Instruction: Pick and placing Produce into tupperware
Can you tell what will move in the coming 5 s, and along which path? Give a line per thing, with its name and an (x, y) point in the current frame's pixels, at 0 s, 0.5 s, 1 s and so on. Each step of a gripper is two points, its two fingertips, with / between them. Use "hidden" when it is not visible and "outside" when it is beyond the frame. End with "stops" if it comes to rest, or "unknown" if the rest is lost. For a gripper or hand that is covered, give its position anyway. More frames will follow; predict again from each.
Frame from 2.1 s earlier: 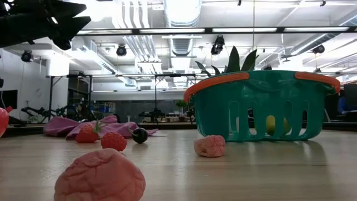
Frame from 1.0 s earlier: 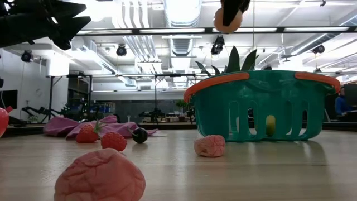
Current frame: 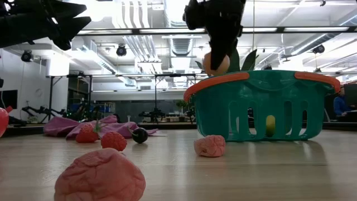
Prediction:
brown egg: (216, 64) hidden hidden hidden (223, 124) stops
robot's right gripper: (213, 70)/(214, 74) (218, 93)/(220, 95) (219, 108)/(221, 108) (218, 108)/(221, 108) (215, 108)/(219, 108) (213, 106)/(218, 107) (187, 66)/(193, 72) outside/(180, 3) outside outside/(210, 13) (184, 0)/(199, 62)

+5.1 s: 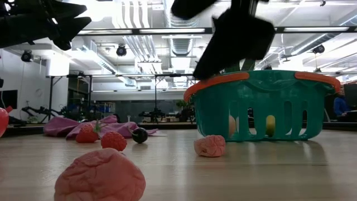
wrinkled pink toy fruit: (210, 146) (210, 146) (210, 146) (210, 146) (207, 134) (204, 113) (200, 92) hidden hidden hidden hidden
dark cherry: (140, 136) (140, 136) (140, 136) (140, 136) (139, 136) (138, 136) (136, 136) (131, 135) stops
robot's right gripper: (175, 29)/(195, 81) (191, 102)/(208, 108) (193, 137)/(210, 125) (197, 164)/(214, 143) (205, 168)/(216, 154) (217, 165)/(219, 162) (205, 119)/(206, 118) outside outside outside outside

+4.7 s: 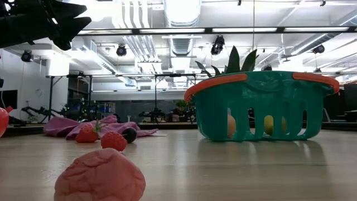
wrinkled pink toy fruit: hidden hidden hidden hidden hidden hidden hidden hidden (256, 24) (250, 55) hidden
robot's right gripper: outside outside outside outside outside outside outside outside (248, 28)/(248, 31) (250, 66)/(251, 68) (254, 80)/(256, 81)

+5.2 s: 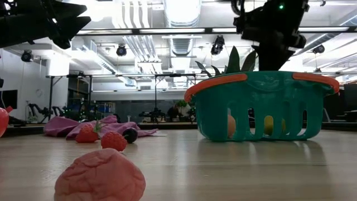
robot's right gripper: (261, 83)/(263, 83) (267, 90)/(268, 89) (266, 91)/(269, 89) (257, 84)/(261, 81) outside outside outside outside/(154, 2) outside/(153, 61) (127, 48)/(153, 86) (129, 133)/(153, 138)

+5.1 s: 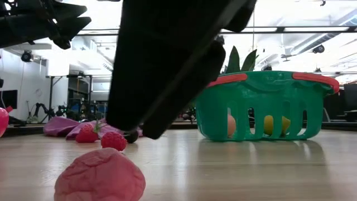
wrinkled pink toy fruit: (100, 181) (100, 181) (100, 181) (100, 181) (115, 180) (174, 176) hidden hidden hidden (252, 28) (250, 50)
robot's right gripper: (123, 134)/(150, 139) (72, 142)/(121, 148) outside/(133, 191) outside/(119, 189) outside (186, 141)/(182, 144) outside outside outside outside (246, 54)/(246, 55)

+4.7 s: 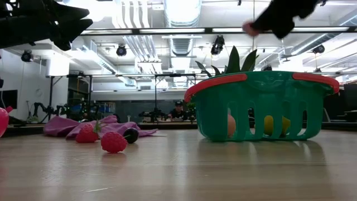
wrinkled pink toy fruit: (252, 28) (248, 65) hidden hidden (239, 104) (241, 120) (243, 128) stops
robot's right gripper: (249, 30)/(249, 31) (247, 65)/(247, 66) (246, 86)/(246, 86) (238, 92)/(239, 92) (239, 105)/(241, 105) (237, 105)/(242, 105) (225, 85)/(237, 85) outside outside outside/(153, 15) (83, 82)/(121, 90)

